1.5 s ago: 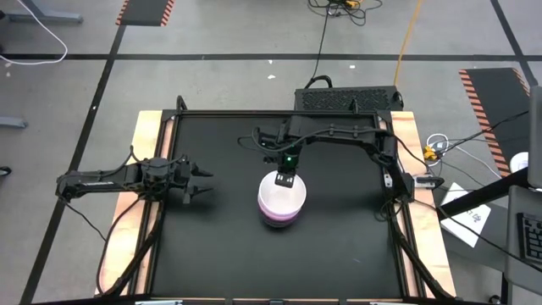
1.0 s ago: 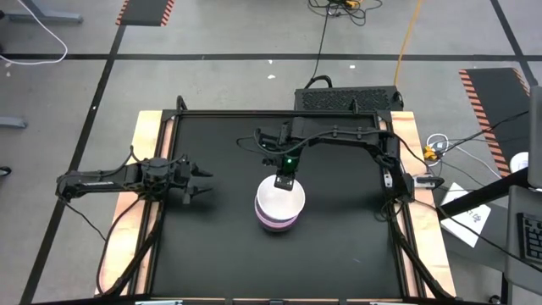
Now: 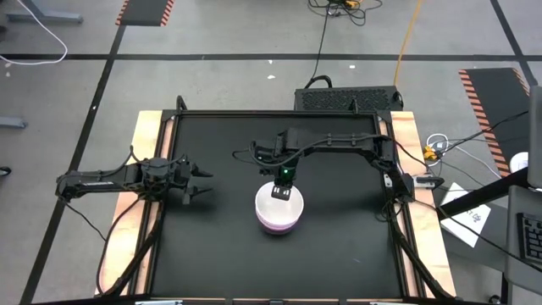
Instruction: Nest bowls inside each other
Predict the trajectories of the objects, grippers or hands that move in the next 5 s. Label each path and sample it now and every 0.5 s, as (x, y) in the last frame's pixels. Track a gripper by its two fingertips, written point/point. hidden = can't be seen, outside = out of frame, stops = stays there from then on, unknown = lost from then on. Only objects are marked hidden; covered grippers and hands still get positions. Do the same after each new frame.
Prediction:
white bowl: (279, 203) (280, 199) (281, 195) (281, 192) (280, 192) (279, 193) (279, 189) (279, 191) stops
pink bowl: (279, 207) (280, 203) (280, 199) (280, 197) (279, 197) (279, 197) (279, 194) (279, 196) stops
purple bowl: (279, 209) (279, 206) (279, 202) (279, 199) (278, 199) (278, 200) (279, 197) (279, 198) stops
dark gray bowl: (279, 213) (279, 210) (279, 206) (279, 202) (278, 202) (278, 203) (279, 201) (279, 202) stops
right gripper: (281, 188)/(280, 192) (281, 185)/(281, 189) (282, 181)/(281, 186) (282, 179)/(281, 183) (281, 178)/(281, 182) (281, 179)/(280, 183) (281, 178)/(280, 182) (283, 175)/(282, 182) (280, 178)/(279, 186) (285, 175)/(284, 182) (293, 178)/(290, 184)

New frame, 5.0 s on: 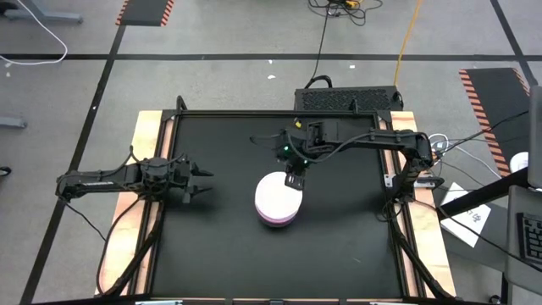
right gripper: (293, 178)/(290, 184) (294, 177)/(292, 183) (295, 177)/(293, 181) (296, 176)/(294, 180) (296, 177)/(294, 182) (291, 177)/(289, 185) (279, 178)/(279, 188) (268, 179)/(270, 191) (260, 185)/(262, 196) (254, 193)/(256, 202) (255, 197)/(257, 205)

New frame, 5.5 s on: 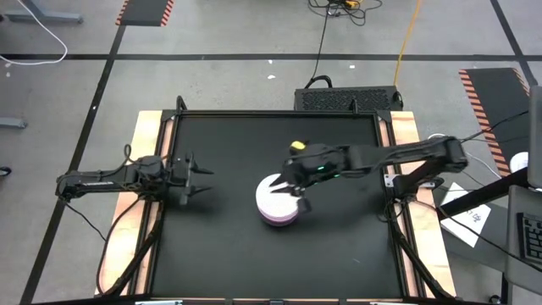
right gripper: (268, 186)/(271, 192) (321, 171)/(323, 178) (332, 174)/(333, 180) (339, 176)/(339, 182) (337, 178)/(337, 184) (336, 179)/(336, 184) (337, 174)/(337, 179) (337, 168)/(337, 173) (337, 167)/(337, 173) (337, 170)/(337, 175) (337, 172)/(337, 177)

